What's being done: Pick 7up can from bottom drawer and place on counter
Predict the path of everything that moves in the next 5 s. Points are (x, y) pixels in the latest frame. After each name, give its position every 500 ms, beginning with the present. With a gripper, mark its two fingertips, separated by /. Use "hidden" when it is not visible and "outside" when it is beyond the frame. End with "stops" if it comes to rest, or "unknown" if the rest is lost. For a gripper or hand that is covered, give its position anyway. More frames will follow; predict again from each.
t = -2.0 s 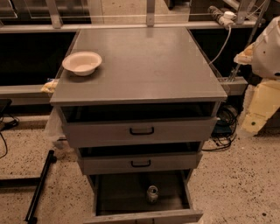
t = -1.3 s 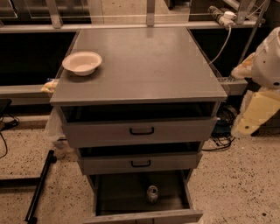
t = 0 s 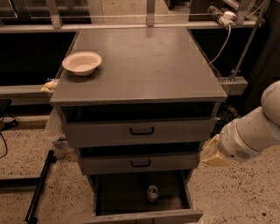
robot gripper: (200, 157)/(203, 161) (192, 169)/(194, 173) (184, 181)/(185, 186) (177, 190)/(178, 194) (171, 191)/(171, 196) (164, 192)/(165, 197) (161, 194)/(162, 198) (161, 194)/(162, 198) (161, 194)/(162, 198) (161, 193)/(162, 198) (160, 189)/(160, 197)

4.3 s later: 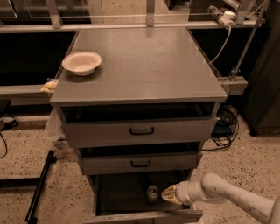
silver 7up can: (152, 194) (152, 194) (152, 194) (152, 194) (152, 194) (152, 194) (152, 194) (153, 195) (157, 197) (162, 198) (165, 186)
robot gripper: (161, 194)/(162, 198) (160, 191)/(161, 197) (159, 187)/(159, 196) (158, 184)/(157, 197) (156, 180)/(156, 201) (155, 178)/(154, 203) (153, 181)/(152, 202) (153, 185)/(152, 202) (156, 187)/(156, 203) (161, 187)/(162, 203) (164, 175)/(165, 192)

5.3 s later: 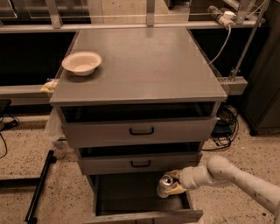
silver 7up can: (165, 186) (165, 178) (165, 166) (166, 152) (167, 135) (167, 117) (167, 99) (166, 91) (164, 87) (161, 80) (161, 71)
robot gripper: (164, 175)/(165, 192) (164, 166)/(165, 184) (164, 154)/(166, 172) (165, 140)/(167, 158) (164, 122)/(167, 141) (163, 104)/(167, 123) (161, 85)/(166, 105) (161, 76)/(165, 95) (159, 72)/(163, 91) (156, 66)/(160, 84) (156, 57)/(158, 73)

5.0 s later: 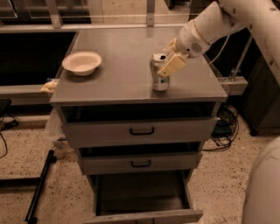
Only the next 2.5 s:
robot gripper: (156, 57)/(158, 73) (156, 59)/(158, 74) (157, 59)/(158, 75) (157, 59)/(158, 75) (163, 53)/(161, 80) (168, 47)/(163, 86)

